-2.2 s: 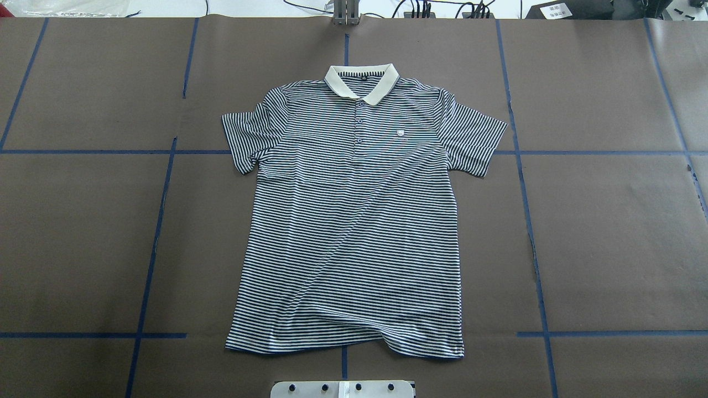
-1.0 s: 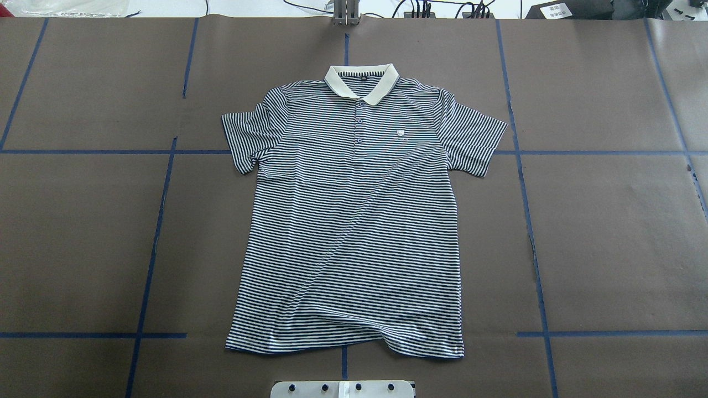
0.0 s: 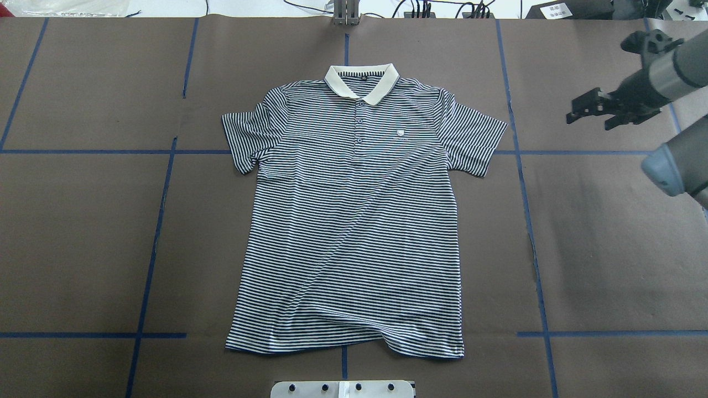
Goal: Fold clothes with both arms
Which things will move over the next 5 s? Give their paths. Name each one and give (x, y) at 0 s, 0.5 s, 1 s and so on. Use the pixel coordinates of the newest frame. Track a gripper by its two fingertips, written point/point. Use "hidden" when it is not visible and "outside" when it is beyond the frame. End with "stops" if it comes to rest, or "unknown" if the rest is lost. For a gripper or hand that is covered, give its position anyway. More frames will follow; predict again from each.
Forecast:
robot's right gripper: (565, 121)/(601, 126) (485, 105)/(517, 115) (482, 107)/(507, 116) (483, 113)/(508, 121) (485, 115)/(509, 123) (494, 122)/(503, 125) (496, 122)/(496, 122) (466, 119)/(466, 120) (414, 114)/(415, 114) (410, 103)/(411, 103) (398, 88)/(418, 100)

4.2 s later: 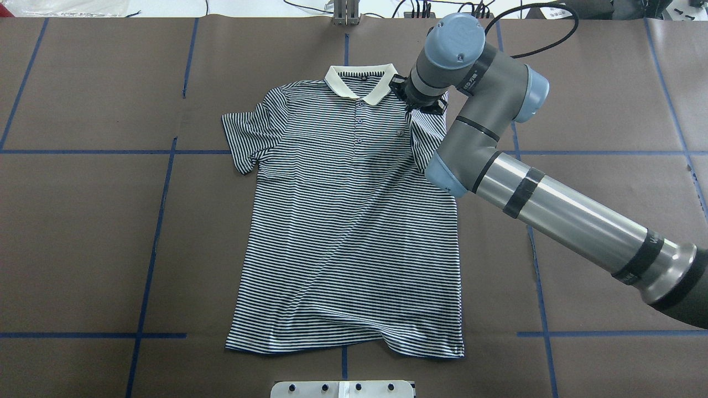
robot's left gripper: outside outside outside (66, 88)/(108, 85) (175, 100)/(209, 96) (220, 109)/(246, 108) (225, 116)/(246, 115) (221, 113)/(240, 113) (221, 114)/(239, 114) (222, 116)/(238, 115) (234, 112)/(235, 112)
robot's right gripper: (409, 109)/(410, 109) (410, 100)/(412, 102) (397, 86)/(426, 103) (422, 99)/(459, 121) (445, 122)/(483, 144) (449, 127)/(487, 149) stops

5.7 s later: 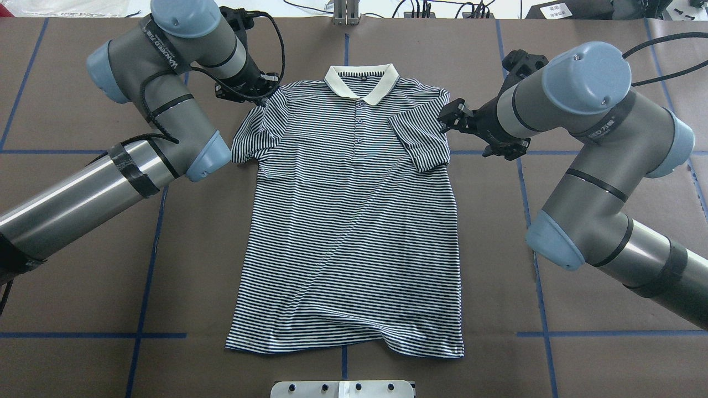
robot's left gripper: (264, 104)/(265, 104) (289, 103)/(289, 103) (303, 105)/(303, 104) (309, 109)/(311, 108) (297, 111)/(319, 105) (261, 147)/(286, 141) (250, 157)/(277, 150) stops
robot's right gripper: (444, 130)/(482, 152) (444, 130)/(482, 151) (444, 130)/(482, 152) (444, 131)/(483, 152) (441, 135)/(480, 157) (430, 211)/(466, 236) (428, 310)/(462, 336) (439, 343)/(472, 369) (444, 346)/(471, 368) (448, 348)/(469, 365) (456, 354)/(463, 360)

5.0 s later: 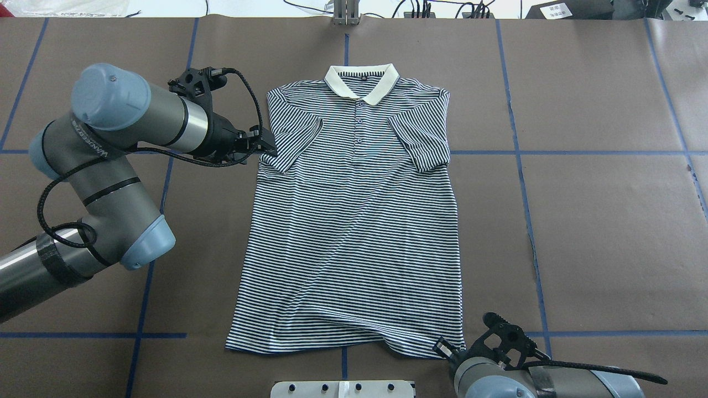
striped polo shirt: (354, 218) (354, 218) (354, 218) (354, 218) (354, 218) (354, 218) (354, 218) (354, 218) (356, 223) (360, 231) (360, 223)
robot's left gripper: (248, 159)/(276, 152) (247, 159)/(276, 152) (234, 178)/(263, 170) (228, 266)/(260, 257) (217, 317)/(247, 309) (220, 334)/(248, 327) (222, 341)/(247, 335) (234, 339)/(238, 338) (236, 345)/(236, 344) (241, 360)/(241, 359) (247, 312)/(248, 312)
robot's right gripper: (456, 354)/(463, 359) (457, 354)/(457, 354) (460, 352)/(460, 352) (462, 352)/(462, 352) (462, 353)/(462, 353) (462, 353)/(462, 353) (462, 353)/(462, 353) (461, 353)/(461, 353) (477, 356)/(477, 356) (493, 367)/(493, 367) (495, 329)/(495, 329)

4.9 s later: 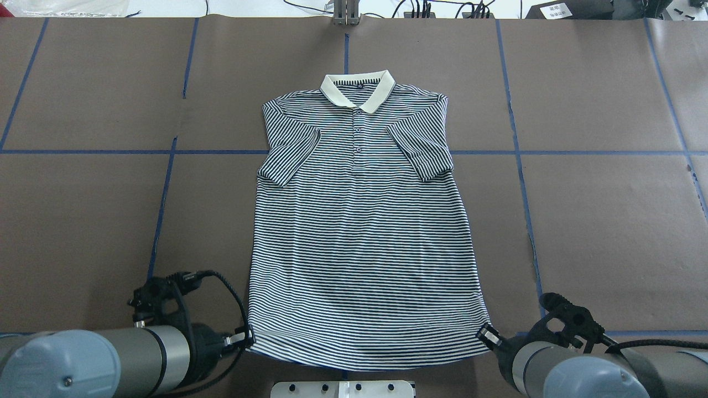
striped polo shirt: (361, 232) (360, 199) (360, 168) (359, 159) (358, 152) stops
robot's left gripper: (247, 340)/(247, 340) (250, 228)/(250, 228) (252, 158)/(252, 158) (258, 122)/(258, 122) (248, 92)/(248, 92) (245, 82)/(246, 82) (243, 86)/(243, 86) (251, 86)/(251, 86) (252, 90)/(252, 90) (245, 91)/(259, 87) (240, 91)/(257, 86)
robot's right gripper: (496, 347)/(496, 347) (487, 263)/(487, 263) (463, 171)/(463, 171) (452, 118)/(452, 118) (455, 93)/(455, 93) (457, 87)/(457, 87) (457, 89)/(457, 89) (452, 93)/(452, 93) (449, 98)/(449, 98) (442, 92)/(451, 98) (454, 110)/(474, 124)

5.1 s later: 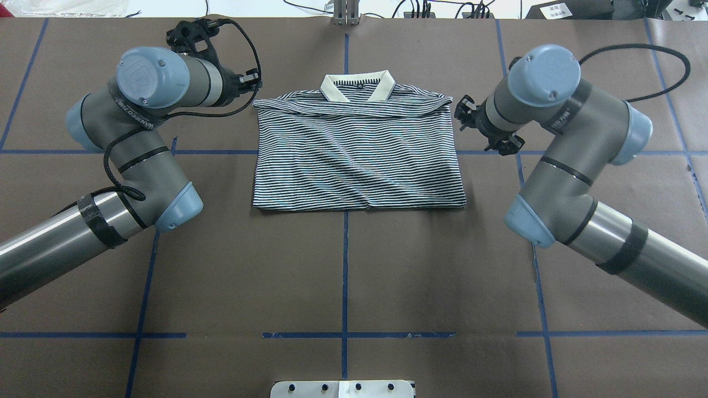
striped polo shirt: (357, 148) (357, 148) (357, 148) (357, 148) (357, 148) (357, 149) (384, 195) (409, 250) (413, 268) stops
robot's left gripper: (239, 93)/(256, 87) (239, 99)/(258, 93) (245, 104)/(264, 98) (245, 105)/(264, 99) (245, 105)/(264, 99) (247, 104)/(266, 98) (260, 124)/(278, 117) (269, 166)/(289, 158) (273, 223)/(296, 213) (272, 259)/(294, 251) (275, 259)/(294, 252)
robot's right gripper: (463, 130)/(484, 147) (458, 178)/(482, 200) (450, 182)/(474, 203) (447, 186)/(469, 205) (451, 193)/(463, 204) (458, 204)/(459, 205) (472, 280)/(473, 281) (482, 371)/(484, 373) (471, 359)/(503, 379) (472, 312)/(515, 343) (475, 310)/(518, 341)

